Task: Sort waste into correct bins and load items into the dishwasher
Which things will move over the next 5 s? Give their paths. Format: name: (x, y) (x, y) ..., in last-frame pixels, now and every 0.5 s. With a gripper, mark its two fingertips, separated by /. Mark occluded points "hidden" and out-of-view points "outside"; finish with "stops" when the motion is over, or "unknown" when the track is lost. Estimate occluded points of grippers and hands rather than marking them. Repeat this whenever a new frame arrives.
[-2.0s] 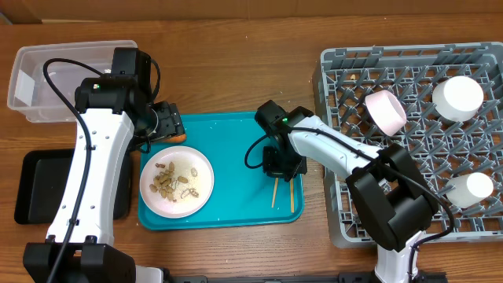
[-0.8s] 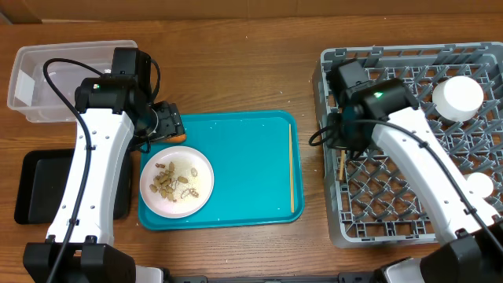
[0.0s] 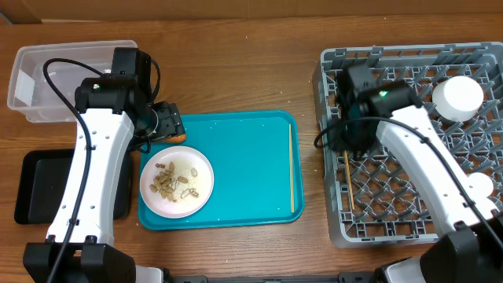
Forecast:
wooden chopstick: (291, 168) (291, 168) (291, 168) (290, 168) (289, 167) (292, 168) (346, 130) (345, 152) (345, 160) stops
robot's left gripper: (146, 142)/(178, 130) (146, 142)/(178, 130) (146, 142)/(178, 130) (146, 142)/(178, 130) (145, 142)/(178, 130) (145, 142)/(178, 130) (146, 142)/(178, 130) (147, 142)/(179, 130) (151, 142)/(182, 130) (191, 165)/(219, 159) (203, 172)/(227, 166)
robot's right gripper: (334, 143)/(346, 143) (285, 141)/(299, 140) (287, 165)/(300, 164) (282, 171)/(294, 170) (288, 173)/(293, 173) (294, 172)/(294, 172) (347, 130)/(347, 130) (346, 158)/(355, 158) (341, 132)/(362, 133) (367, 126)/(394, 131) (366, 126)/(392, 131)

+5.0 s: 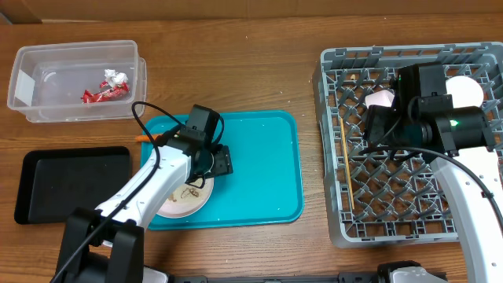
pale pink plate: (176, 182) (176, 182) (180, 182) (176, 183) (172, 184) (168, 186) (164, 171) (145, 163) (115, 166) (102, 165) (96, 158)
rice and peanut scraps: (174, 182) (174, 182) (178, 182) (174, 183) (171, 185) (167, 186) (161, 172) (141, 166) (112, 171) (97, 184) (96, 188)
robot's left gripper: (203, 172)/(227, 166) (208, 176)/(231, 171) (211, 171)/(217, 170) (213, 169)/(214, 168) (207, 186)/(207, 186) (203, 179)/(203, 179) (200, 163)/(200, 163) (183, 152)/(183, 152) (149, 148)/(149, 148) (121, 144)/(121, 144) (92, 132)/(92, 132)
robot's right gripper: (366, 126)/(392, 131) (365, 126)/(391, 132) (364, 131)/(390, 136) (366, 141)/(391, 147) stops

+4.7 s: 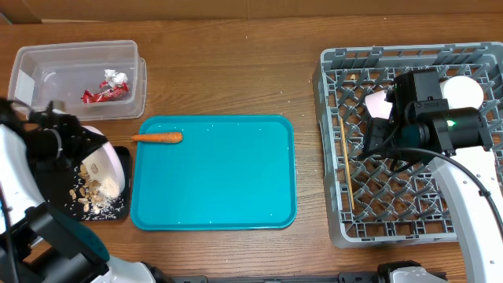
pale pink plate: (98, 163) (93, 154) (89, 148) (94, 146) (132, 138) (214, 145) (236, 162) (237, 164) (236, 164) (236, 164) (247, 161)
robot's left gripper: (106, 139)/(106, 139) (87, 131)/(87, 131) (82, 129)/(82, 129) (83, 131)/(83, 131) (133, 122)/(133, 122) (237, 132)/(237, 132) (264, 166)/(275, 167) (187, 130)/(207, 126) (107, 148)/(142, 126) stops
robot's right gripper: (366, 142)/(391, 147) (366, 141)/(391, 147) (366, 141)/(391, 147) (366, 141)/(391, 147) (365, 141)/(391, 147) (365, 139)/(391, 145) (365, 139)/(391, 145) (342, 128)/(377, 133) (274, 148)/(303, 143) (264, 170)/(285, 168) (270, 174)/(271, 174)

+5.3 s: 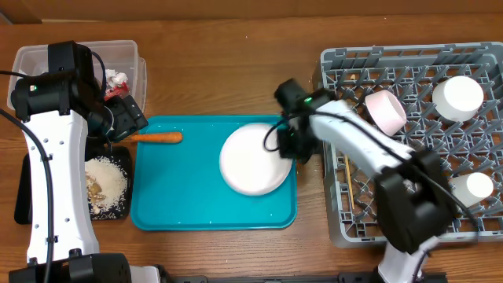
pale pink plate: (255, 159) (341, 81) (387, 68) (383, 75) (381, 76) (368, 84) (365, 91) (364, 99) (362, 107) (354, 123) (351, 125)
robot's right gripper: (295, 153)/(295, 153) (404, 91)/(405, 91) (411, 101)/(411, 101) (408, 104)/(408, 104) (410, 105)/(410, 105) (398, 110)/(398, 110) (391, 127)/(391, 127) (394, 141)/(394, 141) (369, 144)/(373, 147) (355, 139)/(384, 158) (323, 110)/(368, 119)

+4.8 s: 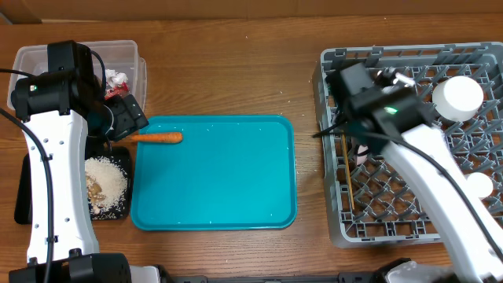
carrot: (157, 138) (157, 138) (157, 138) (157, 138) (157, 139) (154, 143) (141, 148) (101, 168) (93, 186) (96, 190) (96, 190)
robot's left gripper: (106, 146)/(142, 124) (105, 147)/(143, 124) (128, 143)/(161, 117) (145, 152)/(164, 120) (150, 158)/(164, 128) (157, 150)/(160, 145) (143, 142)/(146, 137) (89, 169)/(92, 163) (91, 197)/(97, 183) (90, 179)/(99, 161) (141, 160)/(170, 147)
robot's right gripper: (354, 112)/(391, 133) (290, 128)/(330, 127) (279, 139)/(318, 134) (336, 122)/(380, 127) (342, 125)/(386, 132) (342, 127)/(386, 134) (343, 128)/(388, 135) (344, 128)/(389, 135) (345, 128)/(390, 135) (344, 117)/(389, 124) (328, 112)/(370, 116)

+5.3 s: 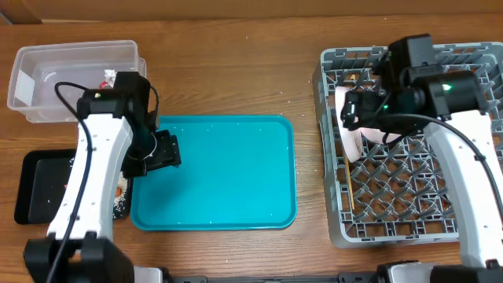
robot's left gripper: (147, 173)/(177, 164) (128, 174)/(172, 167) (126, 186)/(171, 179) (127, 190)/(172, 183) (127, 190)/(172, 183) (127, 190)/(171, 183) (127, 190)/(171, 183) (127, 190)/(171, 183) (127, 190)/(171, 183) (129, 182)/(172, 177) (137, 161)/(178, 161)
robot's right gripper: (344, 116)/(385, 122) (361, 138)/(403, 142) (364, 158)/(407, 161) (364, 161)/(406, 164) (372, 159)/(416, 160) (364, 156)/(405, 151) (357, 161)/(394, 158) stops

